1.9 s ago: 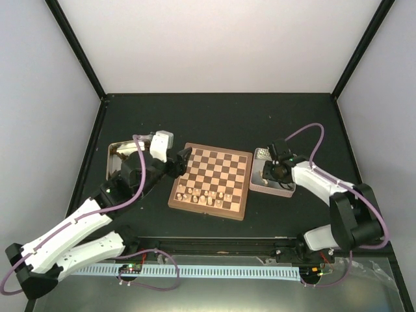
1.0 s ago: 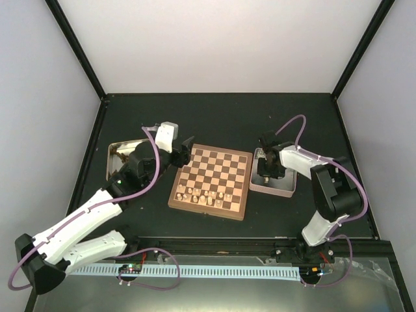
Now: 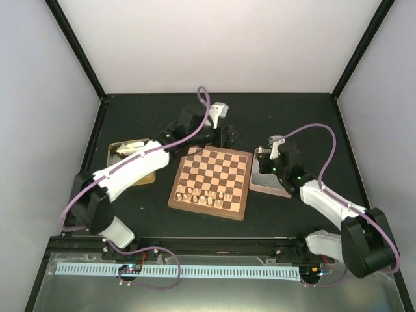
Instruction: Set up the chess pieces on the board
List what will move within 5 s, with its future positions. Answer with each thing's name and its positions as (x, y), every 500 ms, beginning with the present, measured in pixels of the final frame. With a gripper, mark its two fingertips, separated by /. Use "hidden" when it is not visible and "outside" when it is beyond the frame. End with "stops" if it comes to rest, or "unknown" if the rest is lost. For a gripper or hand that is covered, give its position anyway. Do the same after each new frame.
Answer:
light wooden knight: (260, 150) (259, 155) (259, 156) (260, 153) (260, 150) (261, 146) (259, 144) (259, 134) (259, 130) (258, 131) (245, 132)
left gripper: (242, 133)/(237, 141) (257, 146)/(253, 152) (264, 151)/(261, 155) (264, 151)/(261, 155) (263, 149)/(259, 152) (262, 145)/(259, 148) (258, 140)/(256, 143) (258, 130)/(255, 134) (257, 126)/(255, 130) (257, 127)/(255, 132) (244, 129)/(242, 133)
right gripper: (258, 153)/(262, 152) (256, 159)/(261, 157) (256, 159)/(261, 157) (258, 157)/(262, 155) (259, 154)/(263, 152) (258, 154)/(266, 153) (269, 150)/(279, 148) (264, 140)/(272, 139) (260, 136)/(268, 135) (262, 135)/(270, 135) (256, 144)/(262, 142)

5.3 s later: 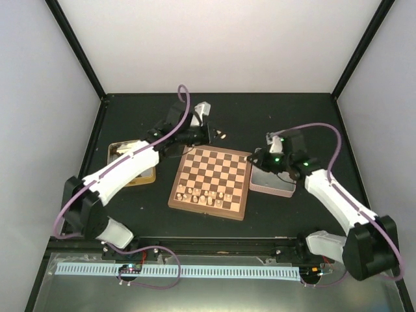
light wooden pawn: (246, 158) hidden hidden (235, 198) stops
left gripper: (221, 132)/(219, 136) (200, 146)/(198, 150) (202, 149)/(200, 153) (204, 151)/(202, 156) (216, 169)/(213, 174) (222, 170)/(219, 175) (223, 168)/(220, 173) (222, 169)/(219, 174) (224, 167)/(221, 172) (225, 166)/(222, 171) (228, 177)/(225, 182)
right gripper: (246, 160)/(248, 156) (235, 192)/(239, 194) (235, 186)/(238, 189) (235, 179)/(237, 184) (242, 176)/(244, 183) (248, 175)/(250, 182) (250, 175)/(252, 183) (250, 175)/(252, 183) (250, 175)/(252, 183) (249, 175)/(251, 183) (254, 173)/(256, 180)

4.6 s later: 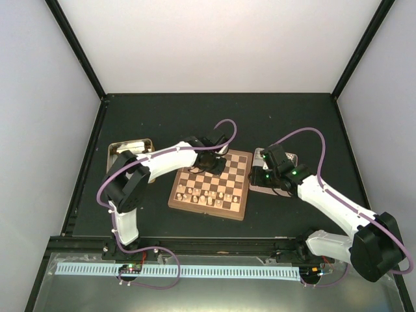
left gripper: (225, 166)/(222, 171) (229, 181)/(226, 185) (229, 203)/(226, 206) (229, 203)/(226, 206) (230, 202)/(225, 207) (231, 197)/(224, 203) (225, 172)/(218, 183) stops
right gripper: (249, 175)/(251, 183) (255, 172)/(258, 179) (259, 172)/(261, 179) (259, 172)/(261, 179) (261, 171)/(263, 179) (267, 169)/(267, 176) (265, 166)/(267, 172) (264, 163)/(270, 168) (266, 167)/(273, 170) (268, 172)/(274, 174) (267, 173)/(272, 174)

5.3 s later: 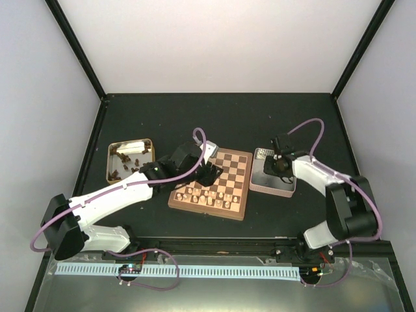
left gripper: (223, 169)/(216, 179) (230, 165)/(226, 172) (234, 165)/(231, 169) (235, 165)/(233, 169) (234, 164)/(232, 168) (232, 166)/(229, 170) (230, 182)/(227, 187) (236, 205)/(231, 208) stops
right gripper: (265, 171)/(269, 174) (238, 170)/(241, 168) (227, 170)/(230, 167) (227, 170)/(230, 167) (228, 171)/(231, 166) (235, 166)/(241, 163) (257, 162)/(263, 157) (273, 170)/(278, 156) stops

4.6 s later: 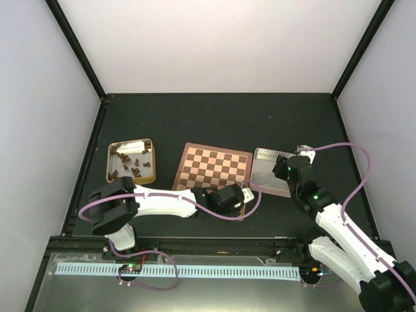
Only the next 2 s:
left gripper: (237, 205)/(233, 207) (238, 204)/(232, 209) (237, 200)/(229, 207) (206, 158)/(200, 172) (164, 149)/(160, 168)
right gripper: (274, 170)/(279, 156) (273, 170)/(279, 156) (274, 171)/(280, 157) (273, 174)/(277, 160) (283, 173)/(288, 156)

